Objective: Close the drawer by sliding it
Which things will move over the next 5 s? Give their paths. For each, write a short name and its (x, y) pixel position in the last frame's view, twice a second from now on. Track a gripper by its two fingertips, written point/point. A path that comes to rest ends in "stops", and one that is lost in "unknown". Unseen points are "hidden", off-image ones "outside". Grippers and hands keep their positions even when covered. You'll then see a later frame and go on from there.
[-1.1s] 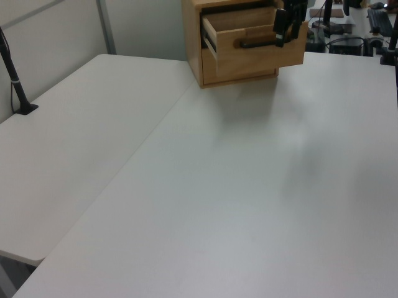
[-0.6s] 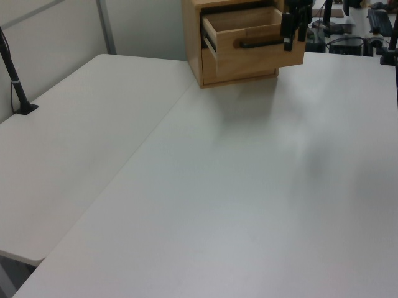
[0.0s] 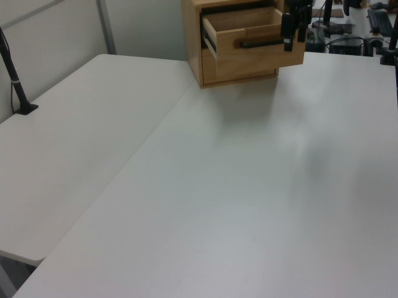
wooden drawer with black handle: (254, 41) (254, 41) (254, 41) (254, 41) (254, 41) (254, 41) (254, 41) (253, 40) (251, 35) (246, 31) (242, 27)
gripper: (300, 42)/(288, 51) (301, 42)/(288, 51) (301, 41)/(288, 50) (302, 40)/(287, 49) (302, 41)/(286, 48) (299, 45)/(287, 48) (282, 48)/(275, 48) (267, 57)/(261, 58) (260, 45)/(255, 45) (255, 35)/(251, 35) (255, 28)/(251, 27)

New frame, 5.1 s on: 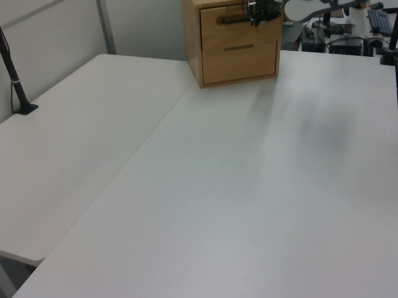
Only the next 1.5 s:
gripper: (255, 25)/(251, 24) (253, 22)/(250, 21) (258, 25)/(253, 25) (281, 43)/(274, 46)

